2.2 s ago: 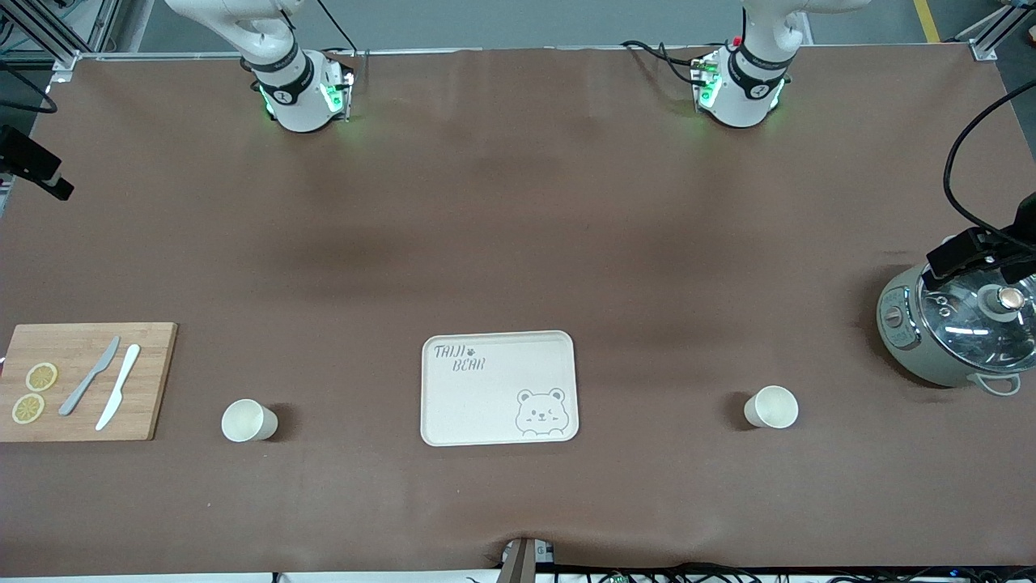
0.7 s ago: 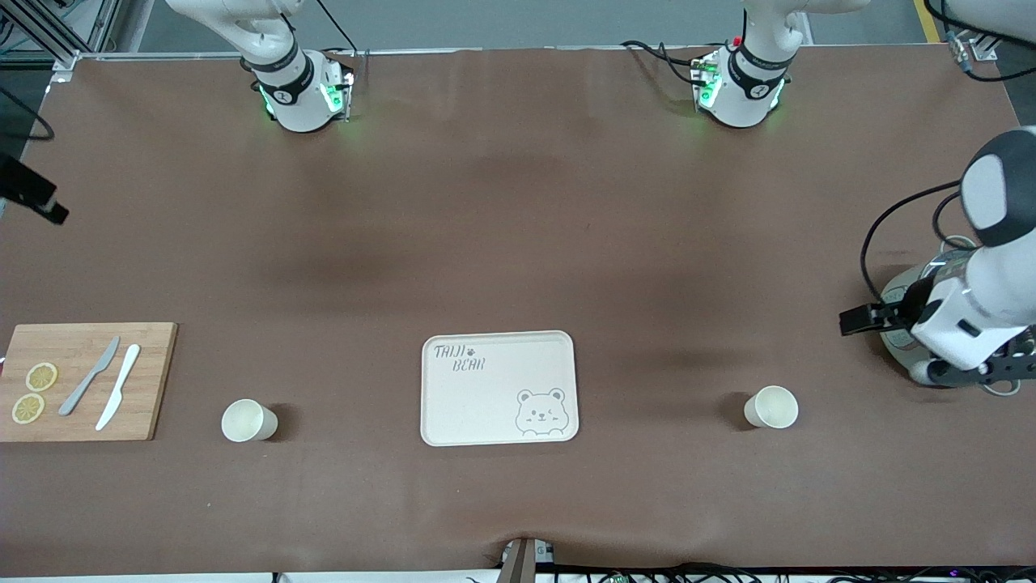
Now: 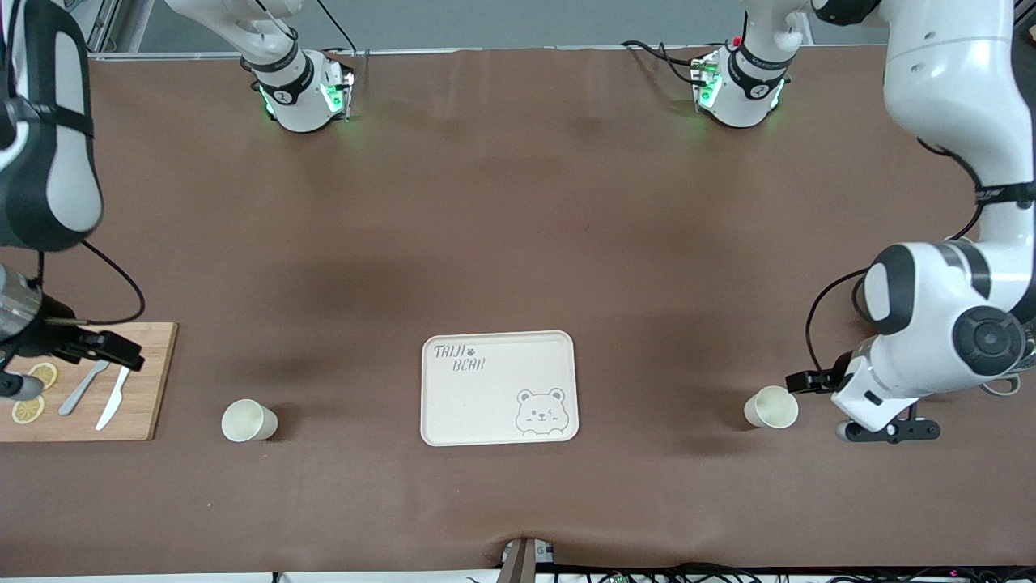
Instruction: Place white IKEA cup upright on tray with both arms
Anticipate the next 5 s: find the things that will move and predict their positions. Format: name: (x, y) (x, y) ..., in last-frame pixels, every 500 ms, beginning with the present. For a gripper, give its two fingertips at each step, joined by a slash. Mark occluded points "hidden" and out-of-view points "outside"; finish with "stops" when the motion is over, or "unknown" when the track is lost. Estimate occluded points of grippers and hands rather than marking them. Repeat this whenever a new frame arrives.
white cup: (249, 421) (249, 421) (249, 421) (249, 421) (249, 421) (249, 421) (249, 421) (249, 421) (249, 421) (251, 424) (272, 423)
white cup: (771, 408) (771, 408) (771, 408) (771, 409) (770, 411) (762, 413) (741, 415) (720, 416) (675, 406) (627, 393) (581, 381)
robot's left gripper: (795, 389)/(846, 386) (778, 406)/(827, 404) (767, 409)/(813, 407) (780, 411)/(795, 410) (786, 412)/(787, 412) (785, 417)/(786, 417) (774, 419)/(776, 419) (739, 416)/(740, 415) (685, 400)/(687, 399) (641, 388)/(642, 387) (593, 374)/(594, 373)
robot's right gripper: (82, 358)/(138, 365) (114, 396)/(166, 402) (141, 419)/(190, 424) (157, 430)/(206, 434) (173, 433)/(220, 437) (182, 426)/(229, 430) (204, 420)/(249, 422) (203, 420)/(248, 422) (219, 424)/(239, 424) (232, 426)/(233, 426) (251, 423)/(252, 423)

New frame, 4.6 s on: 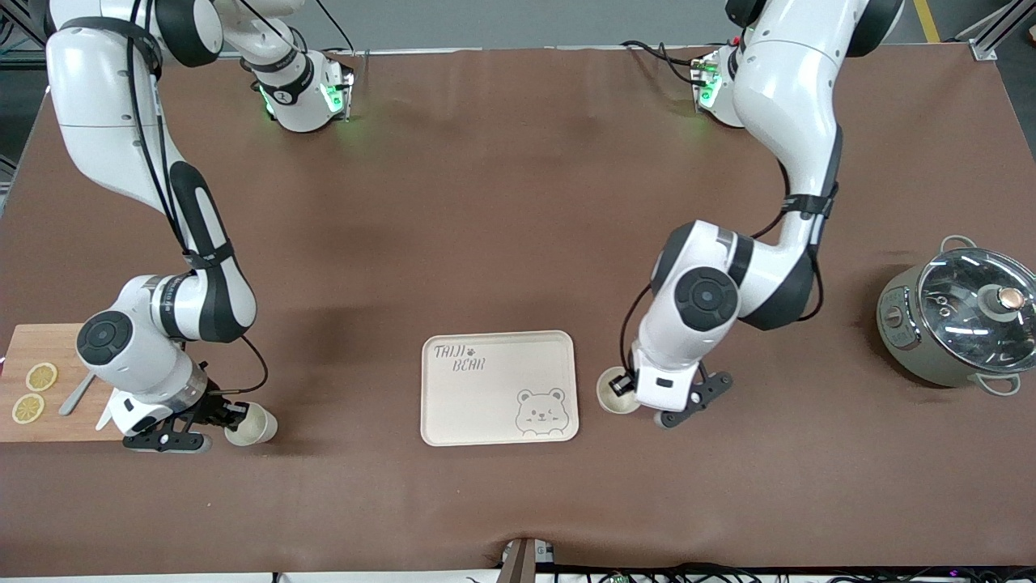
white cup: (251, 424) (277, 423) (334, 413) (390, 404) (445, 395) (454, 398) stops
white cup: (618, 390) (573, 379) (564, 374) (554, 369) (546, 364) stops
robot's left gripper: (631, 384)/(632, 383) (586, 373)/(587, 372) (563, 365)/(564, 364) (556, 359)/(557, 358) (551, 363)/(564, 355) (537, 372)/(576, 349) (575, 391)/(615, 363) (647, 378)/(694, 352) (737, 354)/(793, 335) (825, 329)/(887, 318) (866, 306)/(932, 302)
robot's right gripper: (232, 427)/(233, 427) (260, 421)/(261, 421) (341, 407)/(342, 408) (399, 392)/(401, 393) (431, 392)/(432, 392) (440, 395)/(441, 396) (436, 393)/(445, 397) (413, 392)/(452, 406) (372, 351)/(421, 368) (231, 244)/(290, 256) (33, 193)/(99, 199)

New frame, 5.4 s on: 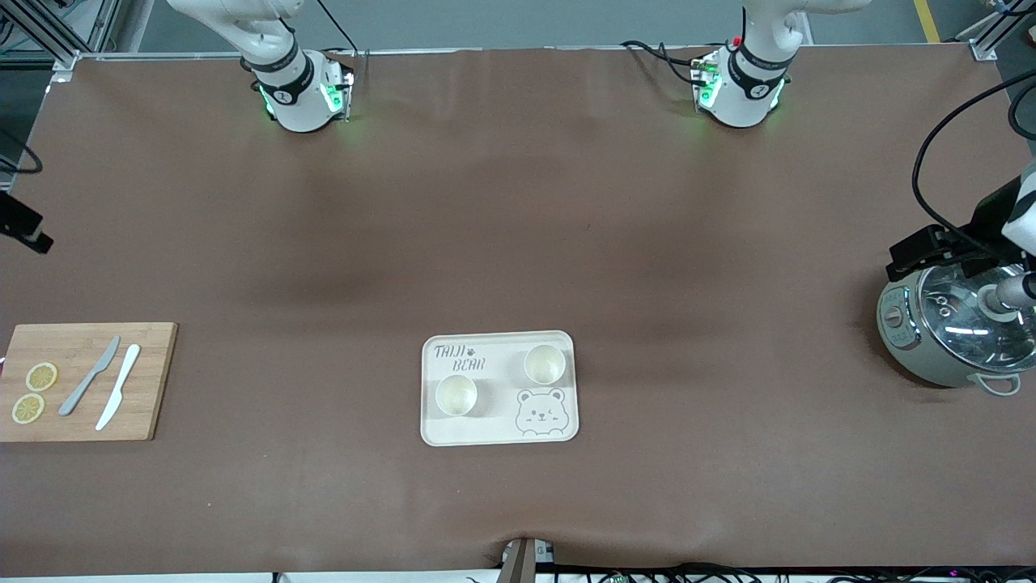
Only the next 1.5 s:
robot's right gripper: outside/(48, 248) outside/(50, 273) stops

